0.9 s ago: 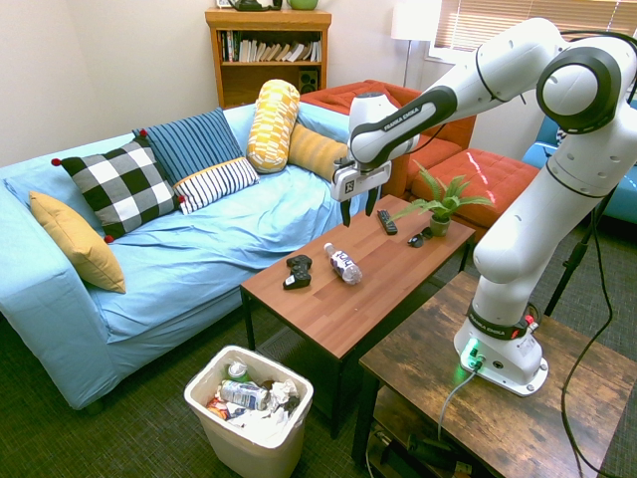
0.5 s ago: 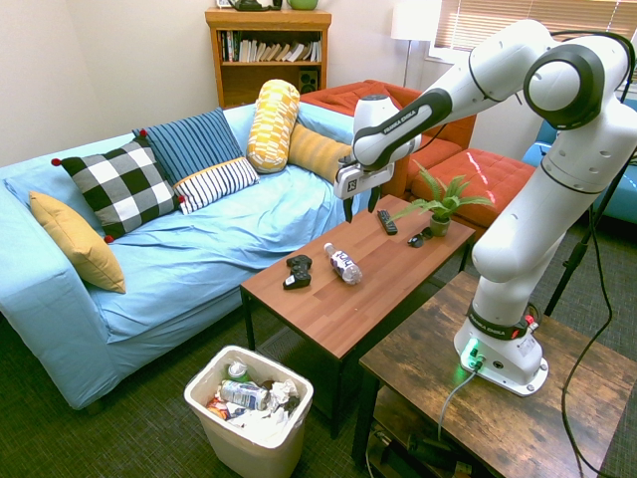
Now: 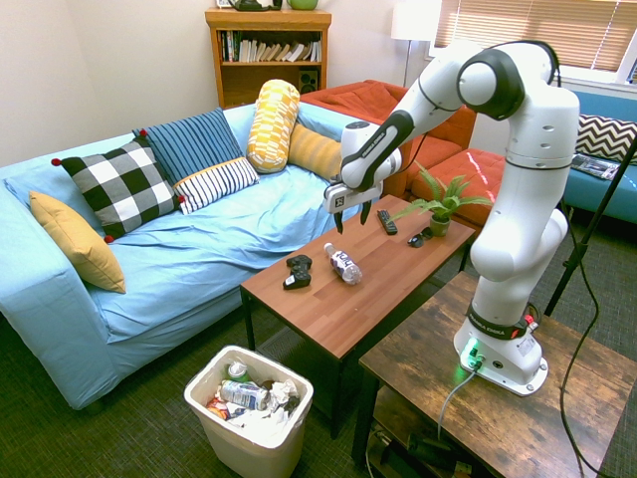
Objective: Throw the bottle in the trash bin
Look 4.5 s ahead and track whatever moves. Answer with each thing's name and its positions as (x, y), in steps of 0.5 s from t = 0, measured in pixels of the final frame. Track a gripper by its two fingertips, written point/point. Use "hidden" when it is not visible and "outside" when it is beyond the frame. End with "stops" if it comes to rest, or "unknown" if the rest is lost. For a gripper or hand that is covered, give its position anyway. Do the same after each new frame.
clear plastic bottle: (343, 265) (343, 265) (343, 265) (346, 265) (348, 261) (332, 244) (304, 272) (273, 336) (267, 349) (270, 351)
robot gripper: (340, 233)/(362, 223) (337, 254)/(359, 245) (334, 267)/(356, 256) (336, 271)/(355, 261) (341, 265)/(353, 258) (323, 247)/(337, 239) (293, 276)/(307, 265) (258, 343)/(273, 329) (251, 358)/(270, 341) (251, 362)/(277, 342)

